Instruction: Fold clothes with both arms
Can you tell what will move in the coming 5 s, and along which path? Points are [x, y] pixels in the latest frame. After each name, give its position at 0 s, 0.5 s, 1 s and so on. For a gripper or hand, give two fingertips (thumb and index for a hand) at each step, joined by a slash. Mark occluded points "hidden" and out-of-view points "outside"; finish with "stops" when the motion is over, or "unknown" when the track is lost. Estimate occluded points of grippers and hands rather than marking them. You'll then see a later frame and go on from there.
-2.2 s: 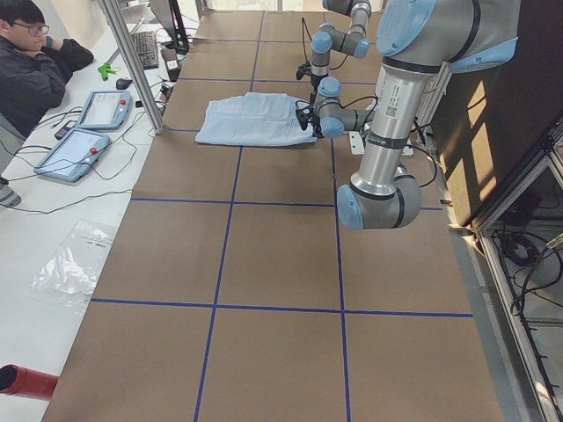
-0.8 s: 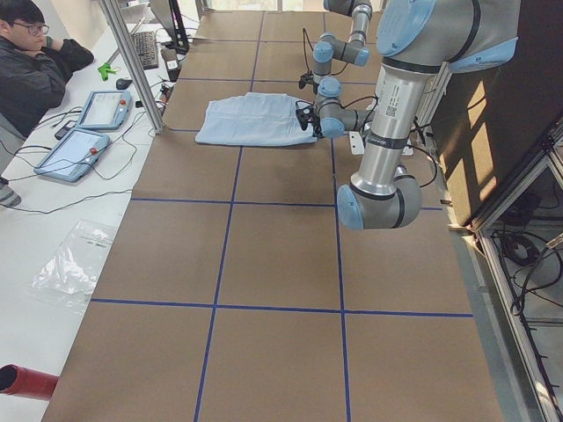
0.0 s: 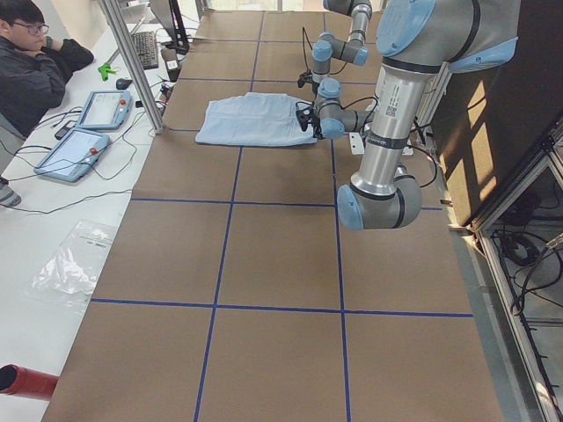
light blue shirt: [256, 120] [256, 120] [256, 120] [259, 120] [262, 120] [279, 121] [291, 124] [286, 125] [281, 126] [275, 126] [272, 126]
robot's left gripper: [315, 137]/[315, 137] [315, 138]/[315, 138] [315, 138]/[315, 138] [315, 136]/[315, 136] [317, 129]/[317, 129] [342, 117]/[342, 117] [353, 104]/[353, 104] [313, 117]/[313, 116] [281, 125]/[281, 125] [265, 130]/[265, 130] [258, 135]/[258, 135]
robot's right gripper: [317, 117]/[322, 108] [318, 117]/[322, 111] [317, 115]/[319, 113] [316, 111]/[316, 111] [318, 106]/[318, 106] [334, 97]/[334, 97] [337, 91]/[338, 91] [309, 89]/[310, 89] [278, 96]/[279, 96] [255, 104]/[255, 104] [251, 109]/[251, 109]

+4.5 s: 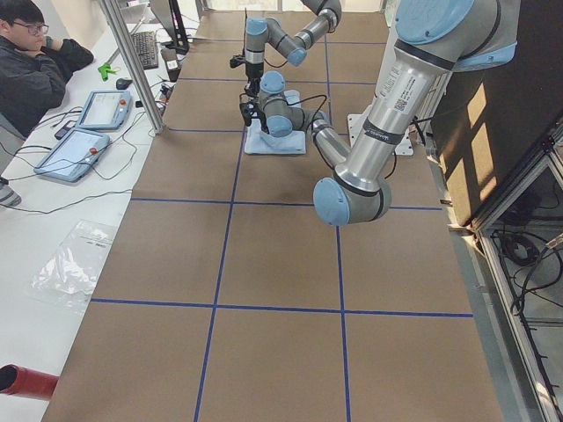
robot's left gripper: [264, 130]/[264, 130] [258, 136]/[258, 136] [252, 142]/[248, 131] [243, 149]/[236, 131] [237, 167]/[233, 146] [224, 208]/[228, 184] [208, 258]/[221, 233] [211, 295]/[225, 266] [221, 315]/[232, 284] [238, 320]/[243, 288] [246, 300]/[248, 268]
robot's right gripper: [254, 105]/[254, 104] [251, 109]/[251, 109] [249, 111]/[253, 108] [244, 109]/[252, 103] [239, 86]/[242, 78] [236, 43]/[236, 33] [249, 23]/[247, 15] [260, 17]/[258, 10] [265, 17]/[264, 10] stops

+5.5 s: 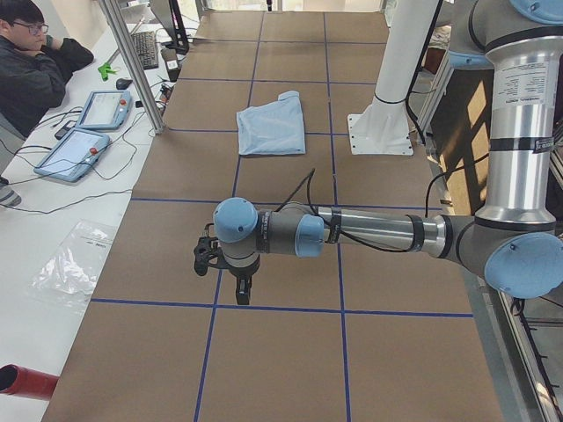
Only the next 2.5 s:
human hand on the left: [26, 50]/[40, 52] [26, 50]/[40, 52] [26, 50]/[40, 52] [43, 53]/[56, 55] [76, 59]/[86, 62] [107, 64]/[115, 68]
human hand on the right: [42, 40]/[40, 46] [42, 40]/[40, 46] [42, 40]/[40, 46] [40, 40]/[38, 46] [36, 40]/[33, 46] [32, 40]/[29, 46]

